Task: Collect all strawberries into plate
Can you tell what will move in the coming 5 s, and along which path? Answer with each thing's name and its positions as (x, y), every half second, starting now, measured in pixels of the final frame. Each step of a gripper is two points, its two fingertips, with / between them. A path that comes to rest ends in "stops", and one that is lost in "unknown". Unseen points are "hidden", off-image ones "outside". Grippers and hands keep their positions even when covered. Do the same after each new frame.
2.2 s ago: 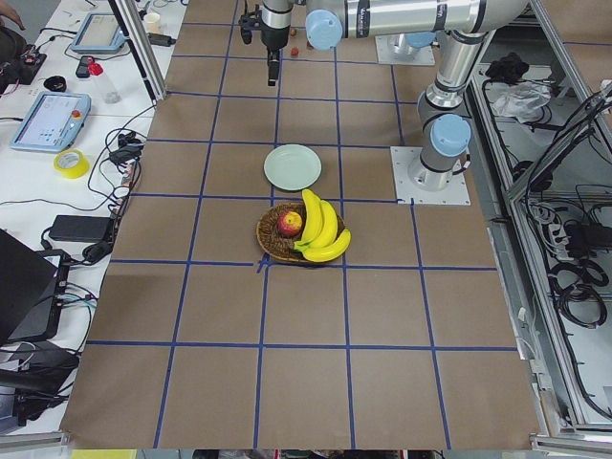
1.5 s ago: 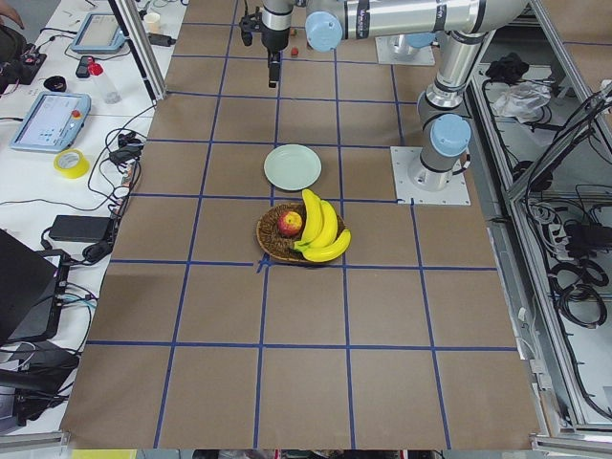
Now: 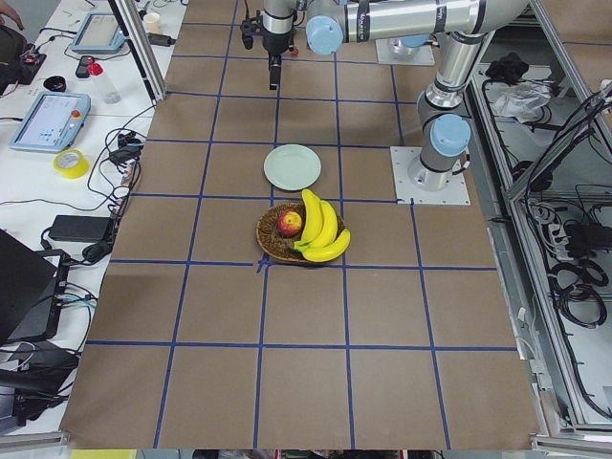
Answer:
red strawberry: (295, 52) hidden hidden hidden hidden (288, 95) (286, 97) (284, 100) stops
robot's left gripper: (273, 90)/(272, 70) (275, 90)/(274, 70) (277, 90)/(276, 71) (276, 91)/(275, 71) (275, 91)/(274, 71) (275, 92)/(275, 72) (282, 89)/(282, 71) (285, 77)/(285, 58) (288, 79)/(288, 60) (284, 83)/(283, 64) (280, 88)/(275, 70)
robot's right gripper: (292, 52)/(292, 40) (297, 58)/(297, 47) (296, 56)/(296, 51) (292, 61)/(292, 57) (294, 81)/(296, 76) (288, 99)/(291, 95) (286, 108)/(289, 101) (285, 87)/(288, 76) (295, 58)/(297, 48) (301, 47)/(303, 38) (309, 49)/(311, 39)

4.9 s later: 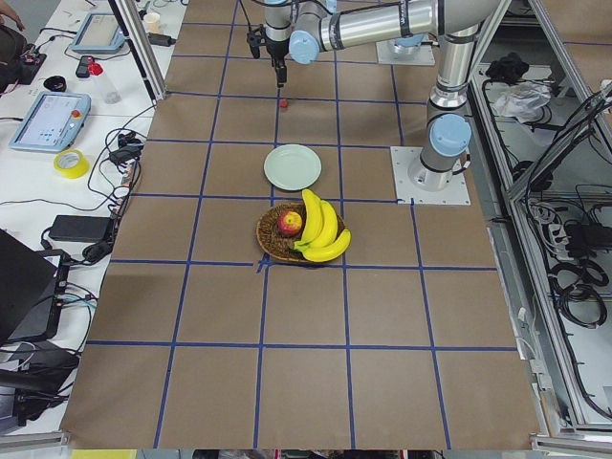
red strawberry: (284, 102) hidden hidden hidden (283, 104) (284, 117) (285, 136) (286, 156) (305, 163) stops
robot's left gripper: (281, 87)/(275, 68) (284, 97)/(279, 80) (286, 110)/(281, 95) (287, 111)/(282, 100) (285, 106)/(283, 101) (282, 122)/(281, 117) (284, 144)/(284, 138) (287, 161)/(288, 154) (283, 162)/(284, 147) (284, 140)/(286, 122) (295, 121)/(299, 103)
robot's right gripper: (308, 49)/(311, 39) (310, 48)/(312, 43) (306, 47)/(307, 42) (303, 58)/(304, 54) (308, 77)/(310, 73) (313, 93)/(314, 89) (300, 110)/(302, 106) (296, 119)/(300, 114) (292, 96)/(297, 84) (285, 55)/(289, 43) (285, 33)/(287, 22)

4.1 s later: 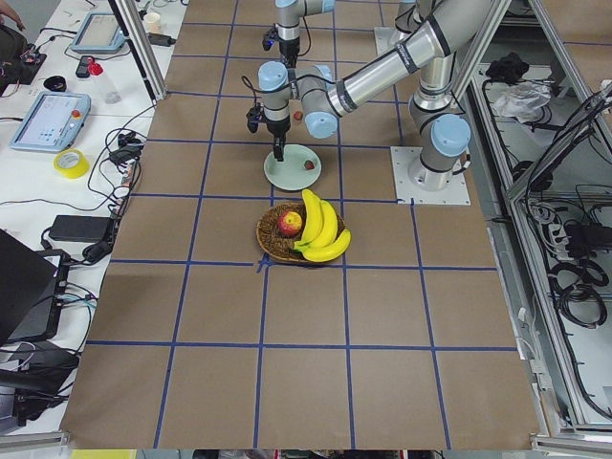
red strawberry: (297, 116) (297, 116) (297, 116) (294, 115) (290, 114) (285, 116) (277, 146) (288, 166) (294, 173) (298, 178) (298, 178)
red strawberry: hidden hidden (293, 32) (293, 32) (293, 32) (293, 32) (293, 32) (292, 53) hidden hidden (303, 113)
robot's left gripper: (282, 160)/(283, 144) (286, 135)/(289, 117) (297, 120)/(300, 103) (300, 123)/(303, 108) (300, 119)/(301, 113) (285, 119)/(286, 113) (280, 149)/(280, 143) (291, 166)/(291, 159) (284, 163)/(284, 142) (284, 146)/(283, 125) (285, 142)/(284, 122)
robot's right gripper: (290, 88)/(295, 75) (285, 50)/(288, 38) (285, 31)/(287, 19) (289, 35)/(289, 24) (294, 38)/(294, 27) (293, 36)/(293, 31) (292, 37)/(292, 32) (292, 56)/(293, 51) (301, 88)/(302, 83) (303, 111)/(305, 106) (303, 115)/(304, 108)

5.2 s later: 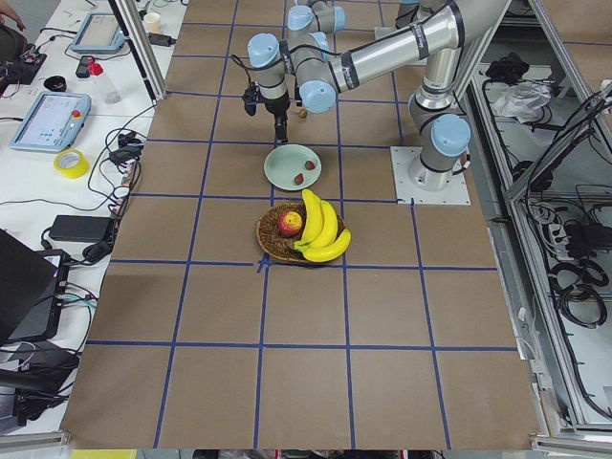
red strawberry: (303, 113) (303, 113) (303, 113) (303, 113) (303, 113) (303, 113) (297, 112) (287, 111) (290, 126) (295, 143) (299, 157)
robot's left gripper: (286, 142)/(285, 121) (297, 130)/(297, 111) (294, 116)/(304, 100) (297, 117)/(310, 100) (297, 119)/(311, 105) (298, 119)/(310, 107) (302, 118)/(307, 114) (288, 114)/(292, 110) (278, 145)/(281, 139) (290, 165)/(293, 157) (283, 164)/(289, 145)
robot's right gripper: (300, 106)/(302, 94) (293, 45)/(295, 31) (295, 9)/outside outside outside outside outside outside outside outside outside

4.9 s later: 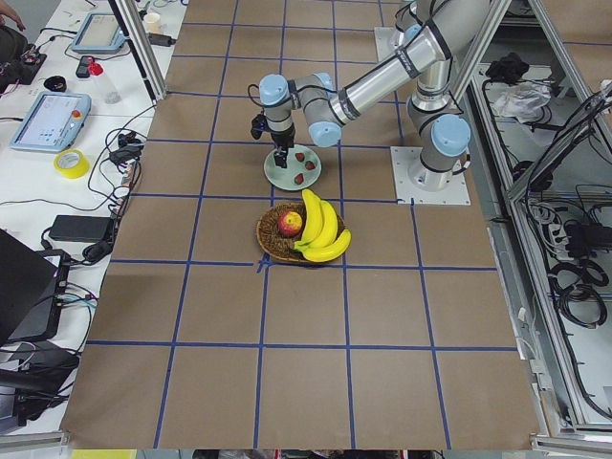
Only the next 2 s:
robot's left gripper: (285, 167)/(291, 149) (274, 127)/(282, 108) (273, 81)/(281, 64) (273, 68)/(280, 52) (275, 69)/(280, 52)

